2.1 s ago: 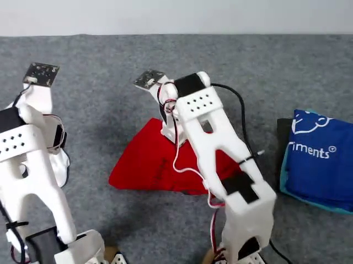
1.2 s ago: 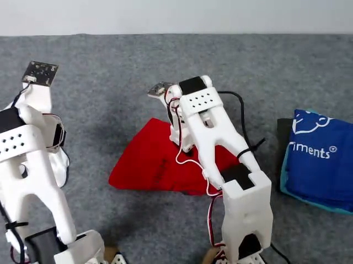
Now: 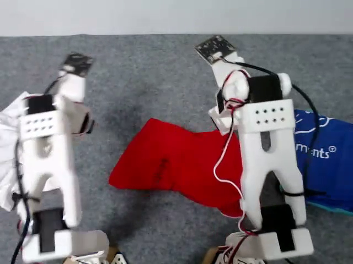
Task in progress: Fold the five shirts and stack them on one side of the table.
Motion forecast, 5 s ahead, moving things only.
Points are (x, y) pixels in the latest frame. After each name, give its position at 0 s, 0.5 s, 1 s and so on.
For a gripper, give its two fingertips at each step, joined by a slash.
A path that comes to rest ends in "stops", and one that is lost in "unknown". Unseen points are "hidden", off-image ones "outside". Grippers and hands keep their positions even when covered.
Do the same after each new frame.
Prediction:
red t-shirt: (186, 166) (190, 169) (192, 170) (187, 159) (179, 140) (179, 110) (177, 107) (194, 144) (195, 172) (183, 161) (177, 140)
left gripper: (84, 132)/(91, 131) (127, 125)/(138, 129) (147, 126)/(159, 132) (139, 111)/(147, 115) (120, 84)/(125, 85) (87, 33)/(92, 36) (37, 41)/(48, 45) (16, 110)/(31, 114) (17, 146)/(31, 150) (39, 114)/(51, 118) (67, 73)/(74, 78)
right gripper: (237, 142)/(243, 140) (250, 157)/(255, 156) (254, 164)/(260, 162) (254, 148)/(260, 146) (252, 121)/(258, 118) (271, 82)/(280, 79) (313, 46)/(325, 43) (344, 94)/(350, 90) (345, 117)/(352, 112) (309, 71)/(319, 67) (265, 33)/(272, 28)

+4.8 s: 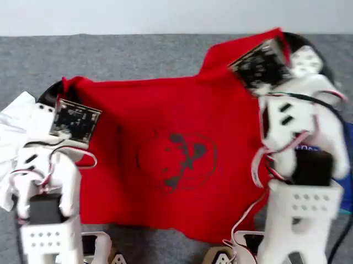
red t-shirt: (179, 146) (173, 131) (174, 113) (175, 124) (176, 140) (177, 151) stops
left gripper: (62, 82)/(71, 87) (74, 58)/(79, 64) (80, 42)/(85, 47) (87, 67)/(92, 71) (90, 99)/(95, 102) (90, 130)/(95, 133) (88, 149)/(95, 153) (85, 150)/(95, 154) (82, 145)/(94, 147) (81, 141)/(92, 142) (91, 139)/(101, 140)
right gripper: (278, 38)/(286, 34) (245, 24)/(251, 20) (242, 0)/(249, 0) (240, 31)/(246, 27) (241, 71)/(247, 66) (247, 121)/(252, 116) (250, 148)/(257, 142) (252, 153)/(267, 140) (253, 156)/(274, 138) (254, 159)/(272, 146) (258, 163)/(275, 153)

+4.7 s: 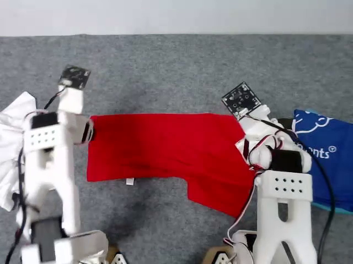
left gripper: (81, 140)/(91, 140) (97, 138)/(108, 140) (104, 140)/(114, 142) (99, 148)/(106, 150) (97, 162)/(103, 164) (99, 161)/(105, 162) (119, 147)/(125, 148) (119, 162)/(125, 165) (105, 172)/(111, 174) (104, 170)/(111, 172) (96, 179)/(103, 181)
right gripper: (254, 160)/(272, 149) (261, 164)/(278, 156) (265, 168)/(281, 162) (265, 169)/(281, 163) (265, 169)/(281, 163) (265, 170)/(281, 164) stops

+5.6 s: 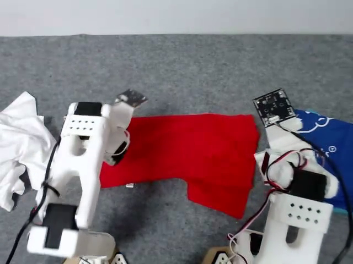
left gripper: (108, 163)/(114, 164) (147, 162)/(153, 165) (187, 162)/(192, 166) (227, 162)/(231, 166) (226, 167)/(230, 171) (223, 161)/(227, 164) (224, 157)/(228, 161) (223, 162)/(227, 167) (220, 156)/(224, 160) (217, 153)/(221, 157) (222, 171)/(227, 175)
right gripper: (269, 174)/(285, 168) (280, 175)/(297, 171) (291, 177)/(308, 175) (302, 179)/(320, 179) stops

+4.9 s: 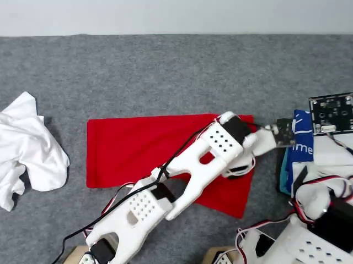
red t-shirt: (178, 156) (178, 156) (178, 156) (178, 156) (178, 156) (178, 156) (177, 155) (174, 152) (171, 148) stops
left gripper: (224, 173)/(229, 178) (213, 162)/(218, 166) (206, 147)/(211, 152) (214, 155)/(219, 160) (220, 185)/(225, 192) (217, 208)/(221, 221) (221, 203)/(225, 209) (223, 185)/(227, 189) (213, 159)/(218, 163) (202, 144)/(208, 148) (191, 128)/(198, 134)
right gripper: (302, 179)/(320, 179) (302, 179)/(320, 179) (302, 179)/(320, 179) (300, 178)/(318, 178) (298, 177)/(316, 177) (298, 177)/(316, 177) (297, 177)/(315, 177) (295, 178)/(313, 178) stops

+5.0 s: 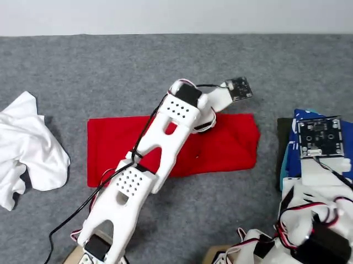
red t-shirt: (171, 147) (171, 147) (171, 147) (171, 147) (171, 147) (171, 147) (168, 147) (160, 145) (152, 144) (153, 143) (168, 142)
left gripper: (191, 128)/(198, 134) (189, 147)/(196, 153) (181, 159)/(188, 165) (146, 146)/(156, 151) (112, 133)/(125, 137) (85, 135)/(101, 138) (73, 149)/(91, 151) (70, 146)/(82, 147) (66, 143)/(74, 144) (85, 136)/(90, 137) (136, 123)/(141, 124)

